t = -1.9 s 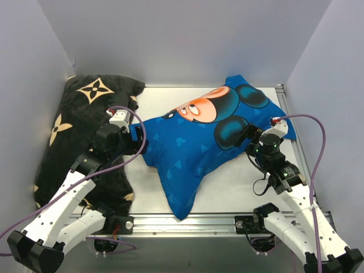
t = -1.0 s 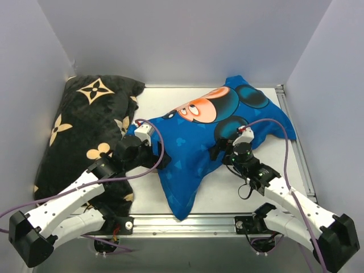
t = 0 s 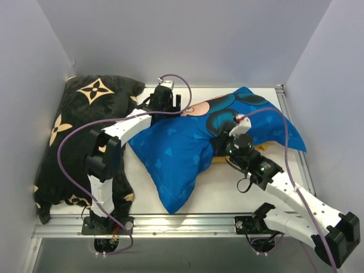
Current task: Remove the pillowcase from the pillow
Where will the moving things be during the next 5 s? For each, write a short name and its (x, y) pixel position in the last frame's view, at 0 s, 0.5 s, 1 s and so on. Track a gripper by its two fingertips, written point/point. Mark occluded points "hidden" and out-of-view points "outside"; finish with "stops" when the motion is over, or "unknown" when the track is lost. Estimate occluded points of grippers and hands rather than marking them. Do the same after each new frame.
blue and yellow pillowcase: (208, 138) (200, 155) (209, 136) (208, 130) (203, 121) (192, 125) (190, 125) (190, 126) (186, 124) (182, 121) (181, 122)
white pillow: hidden hidden hidden hidden hidden (192, 125) (190, 124) (190, 124) (185, 122) (181, 120) (180, 119)
robot's left gripper: (162, 111)/(179, 112) (176, 143)/(191, 146) (136, 100)/(158, 96) (158, 138)/(178, 139) (164, 130)/(164, 130) (133, 117)/(133, 116) (170, 117)/(189, 121) (212, 133)/(229, 143) (201, 129)/(201, 129) (168, 116)/(168, 116) (180, 124)/(188, 125)
robot's right gripper: (210, 139)/(210, 139) (191, 117)/(191, 117) (198, 99)/(198, 99) (186, 81)/(198, 88) (229, 89)/(245, 97) (242, 118)/(255, 126) (238, 142)/(243, 144) (242, 155)/(242, 155) (236, 152)/(236, 152) (229, 138)/(231, 138) (223, 149)/(223, 149)

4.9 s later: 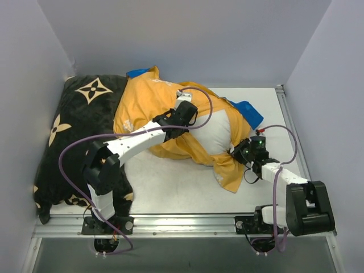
blue and yellow pillowcase: (181, 122) (181, 121) (181, 121) (181, 121) (181, 121) (180, 119) (178, 117) (177, 123) (175, 126) (174, 127) (172, 129)
white pillow: (180, 119) (180, 119) (180, 119) (180, 118) (180, 118) (179, 115) (176, 113) (173, 121) (173, 123) (174, 127) (175, 131)
robot's left gripper: (180, 124)/(181, 124) (189, 122)/(206, 129) (217, 128)/(234, 137) (208, 130)/(219, 135) (214, 130)/(214, 130) (208, 117)/(208, 117) (199, 108)/(199, 108) (186, 139)/(186, 139) (189, 141)/(189, 141) (187, 144)/(187, 144) (179, 148)/(179, 148)
robot's right gripper: (227, 152)/(228, 152) (220, 145)/(220, 145) (221, 145)/(221, 145) (224, 146)/(225, 147) (229, 149)/(229, 149) (233, 150)/(233, 150) (229, 149)/(229, 149) (227, 146)/(232, 150) (220, 137)/(232, 140) (241, 135)/(243, 136) (238, 132)/(238, 133)

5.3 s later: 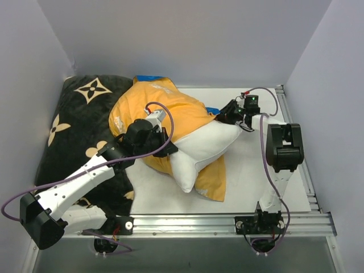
blue and yellow pillowcase: (168, 129) (169, 128) (175, 126) (177, 125) (176, 125) (176, 124) (178, 123) (182, 122) (181, 120) (169, 121) (198, 120)
white pillow: (173, 132) (175, 131) (179, 126) (182, 124) (183, 125) (184, 124) (186, 122) (194, 119) (202, 115) (207, 108) (230, 92)
robot's left gripper: (177, 148)/(177, 148) (183, 148)/(183, 148) (206, 132)/(206, 132) (213, 131)/(213, 131) (214, 140)/(214, 140) (220, 142)/(220, 142) (215, 140)/(223, 141) (184, 118)/(201, 120) (169, 127)/(171, 127) (140, 114)/(140, 114) (179, 124)/(180, 124)
robot's right gripper: (214, 114)/(215, 116) (232, 94)/(237, 104) (234, 120)/(245, 131) (221, 138)/(229, 149) (223, 139)/(228, 150) (226, 137)/(232, 148) (226, 138)/(226, 138) (237, 126)/(238, 127) (239, 117)/(240, 119) (250, 104)/(250, 105) (259, 77)/(259, 79)

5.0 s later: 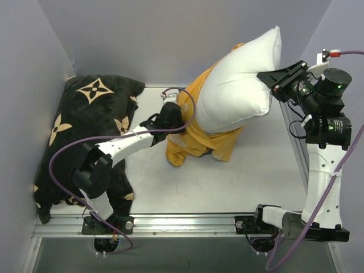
blue and yellow pillowcase: (200, 119) (224, 134) (214, 127) (229, 110) (233, 106) (232, 107) (230, 107) (226, 108) (221, 109) (221, 106) (222, 105)
white pillow: (232, 91) (214, 80) (191, 92) (193, 116) (196, 122) (195, 125) (195, 128) (193, 135) (191, 143) stops
robot's left gripper: (182, 126)/(185, 126) (193, 143)/(205, 142) (126, 111)/(144, 103) (136, 95)/(152, 89) (135, 126)/(150, 118) (147, 131)/(156, 121) (153, 127)/(160, 119) (158, 132)/(159, 132) (154, 150)/(155, 150) stops
robot's right gripper: (258, 75)/(258, 76) (210, 71)/(212, 72) (175, 88)/(176, 88) (167, 127)/(169, 127) (169, 135)/(171, 135) (168, 137)/(169, 137) (164, 144)/(165, 143) (155, 155)/(162, 152) (181, 96)/(200, 92) (163, 132)/(176, 118) (165, 128)/(175, 115)

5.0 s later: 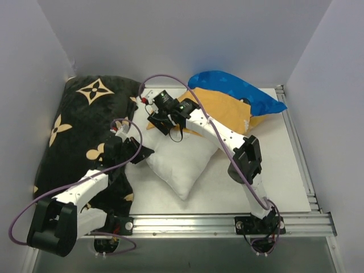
blue and yellow pillowcase: (222, 105) (226, 112) (225, 125) (221, 130) (217, 128) (214, 125) (219, 127) (223, 129) (220, 127) (218, 126) (218, 126)
white pillow: (191, 144) (185, 147) (173, 145) (158, 135) (156, 130) (156, 127) (158, 118) (162, 118) (159, 121) (155, 121) (155, 121)
robot's left gripper: (153, 152)/(153, 152) (154, 152)/(154, 152) (128, 138)/(128, 138) (118, 115)/(118, 114) (120, 112)/(120, 112) (105, 106)/(105, 106) (120, 93)/(133, 89) (147, 100)/(170, 106) (135, 94)/(158, 97) (158, 98)/(180, 103) (168, 118)/(184, 123)
robot's right gripper: (165, 127)/(175, 115) (188, 96)/(188, 96) (224, 98)/(224, 98) (212, 99)/(231, 102) (188, 143)/(207, 140) (233, 139)/(233, 139) (214, 149)/(214, 149) (209, 152)/(209, 152) (207, 152)/(207, 152) (203, 150)/(203, 150) (204, 150)/(204, 150)

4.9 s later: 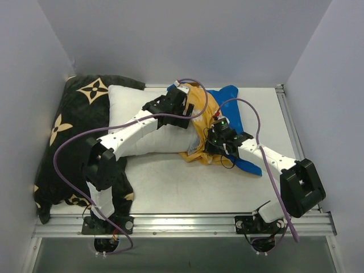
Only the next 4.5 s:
blue and yellow pillowcase: (218, 126) (217, 121) (220, 117) (226, 125) (224, 137) (224, 138) (231, 144) (234, 148) (236, 152) (236, 143)
white pillow: (155, 121) (156, 120) (161, 123) (165, 133) (160, 140) (160, 139) (166, 138) (172, 137) (179, 135) (175, 129)
robot's left gripper: (167, 117)/(185, 123) (175, 118)/(175, 118) (170, 103)/(170, 103) (168, 117)/(168, 117) (173, 139)/(173, 139) (174, 140)/(174, 140) (176, 145)/(176, 145) (176, 149)/(176, 149) (175, 125)/(175, 125) (180, 116)/(180, 116)
robot's right gripper: (204, 150)/(204, 150) (208, 145)/(208, 145) (240, 128)/(240, 128) (235, 136)/(241, 139) (207, 119)/(225, 118) (188, 115)/(203, 111) (230, 108)/(231, 108) (252, 121)/(253, 121) (256, 109)/(269, 120) (219, 138)/(240, 140)

